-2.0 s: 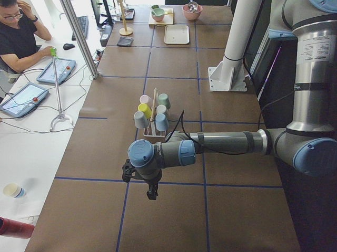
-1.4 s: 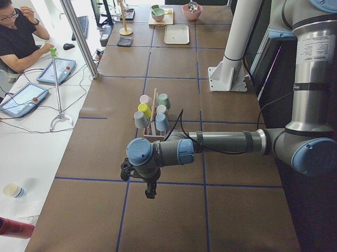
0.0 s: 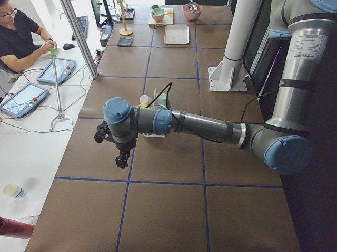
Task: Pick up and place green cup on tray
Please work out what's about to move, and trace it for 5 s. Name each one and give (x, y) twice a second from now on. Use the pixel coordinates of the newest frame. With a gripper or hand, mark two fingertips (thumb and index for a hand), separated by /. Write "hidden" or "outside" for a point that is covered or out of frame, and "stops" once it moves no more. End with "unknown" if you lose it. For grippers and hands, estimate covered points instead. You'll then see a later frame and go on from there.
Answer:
human hand on the right: (51, 44)/(55, 48) (50, 43)/(54, 47) (50, 42)/(54, 47) (50, 42)/(53, 47) (50, 42)/(53, 46) (50, 42)/(54, 46) (49, 41)/(54, 46) (49, 41)/(53, 46) (49, 40)/(53, 45) (53, 38)/(54, 44) (56, 35)/(55, 43)
robot's left gripper: (125, 156)/(134, 139) (128, 146)/(137, 130) (131, 137)/(141, 123) (132, 128)/(141, 114) (132, 125)/(142, 112) (132, 125)/(142, 112) (131, 124)/(141, 111) stops
robot's right gripper: (165, 4)/outside (164, 8)/(164, 4) (166, 16)/(167, 12) (170, 24)/(171, 20) (174, 27)/(175, 23) (176, 28)/(177, 24) (176, 29)/(177, 25) (177, 29)/(178, 26) stops

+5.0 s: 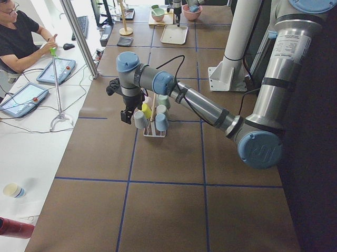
cream tray: (174, 34) (170, 37) (166, 40) (164, 47) (167, 59) (169, 70) (171, 78) stops
human hand on the right: (56, 35)/(55, 43) (57, 36)/(55, 43) (57, 37)/(55, 43) (56, 38)/(55, 44) (54, 40)/(54, 45) (52, 41)/(54, 45) (51, 41)/(54, 46) (51, 41)/(54, 46) (51, 41)/(54, 46) (51, 41)/(54, 45) (55, 41)/(57, 45)
robot's left gripper: (129, 123)/(140, 111) (129, 123)/(139, 111) (129, 124)/(139, 111) (130, 125)/(140, 112) (130, 126)/(140, 113) (130, 126)/(140, 113) (130, 126)/(140, 113) (127, 121)/(137, 108) (124, 105)/(137, 96) (137, 94)/(151, 92) (141, 83)/(157, 91)
robot's right gripper: (178, 28)/(178, 28) (176, 26)/(176, 26) (170, 27)/(170, 27) (167, 41)/(167, 41) (170, 57)/(170, 57) (172, 64)/(172, 64) (172, 65)/(172, 65) (170, 61)/(170, 59) (163, 48)/(164, 45) (161, 39)/(162, 35) (163, 33)/(163, 28)

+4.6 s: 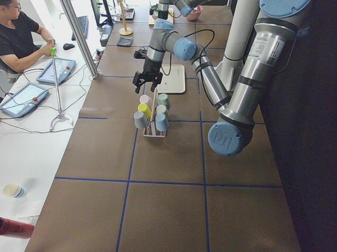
human hand on the right: (51, 41)/(54, 45) (56, 40)/(57, 46) (61, 39)/(60, 46) (64, 39)/(62, 46) (64, 38)/(62, 46) (63, 38)/(62, 46) (61, 37)/(61, 46) (57, 41)/(59, 47) (53, 44)/(57, 49) stops
robot's left gripper: (138, 92)/(153, 92) (143, 82)/(158, 91) (154, 78)/(166, 89) (160, 83)/(169, 93) (164, 88)/(172, 97) (164, 91)/(171, 100) (164, 93)/(171, 101) (163, 97)/(170, 105) (160, 99)/(167, 107) stops
robot's right gripper: (161, 37)/(162, 34) (163, 32)/(163, 27) (164, 27)/(164, 22) stops

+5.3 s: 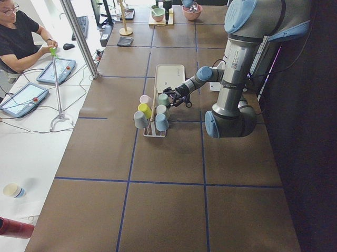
green cup: (164, 101) (164, 101) (164, 100) (164, 99) (163, 98) (163, 97) (162, 96) (161, 95) (159, 92) (157, 86) (157, 75)
human hand on the left: (52, 46)/(55, 48) (49, 42)/(54, 45) (50, 42)/(54, 44) (50, 42)/(55, 44) (50, 42)/(55, 44) (50, 42)/(55, 45) (50, 40)/(54, 43) (49, 36)/(53, 40) (34, 27)/(37, 29) (11, 16)/(13, 12) (11, 16)/(12, 13)
robot's left gripper: (159, 100)/(166, 107) (159, 100)/(166, 107) (160, 100)/(165, 106) (159, 99)/(165, 106) (159, 98)/(164, 104) (158, 95)/(164, 102) (158, 94)/(163, 101) (156, 93)/(162, 100) (154, 89)/(160, 96) (152, 84)/(158, 92) (152, 71)/(158, 81)

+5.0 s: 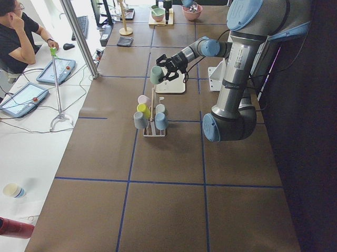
green cup: (157, 75) (159, 66) (160, 61) (161, 60) (161, 59) (162, 58) (162, 62) (163, 63) (164, 65) (164, 68) (164, 70)
robot's left gripper: (152, 70)/(158, 80) (153, 63)/(160, 72) (155, 60)/(161, 66) (155, 57)/(161, 58) (157, 62)/(162, 59) (158, 62)/(164, 58) (159, 66)/(165, 62) (160, 69)/(166, 64) (161, 69)/(167, 64) (160, 72)/(166, 68) (160, 73)/(166, 70)

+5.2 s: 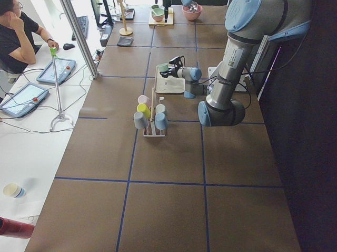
robot's left gripper: (160, 73)/(166, 70) (160, 73)/(166, 69) (160, 73)/(167, 69) (160, 73)/(167, 69) (160, 73)/(168, 68) (160, 64)/(169, 59) (156, 49)/(165, 45) (135, 62)/(145, 56) (113, 95)/(123, 85) (117, 132)/(127, 118) (137, 165)/(146, 148)
robot's right gripper: (165, 25)/(165, 20) (165, 25)/(165, 20) (165, 25)/(165, 20) (165, 25)/(165, 20) (165, 25)/(165, 20) (165, 25)/(165, 20) (165, 24)/(165, 19) (164, 21)/(164, 17) (162, 15)/(162, 11) (162, 9)/(161, 6) (166, 4)/(164, 0)

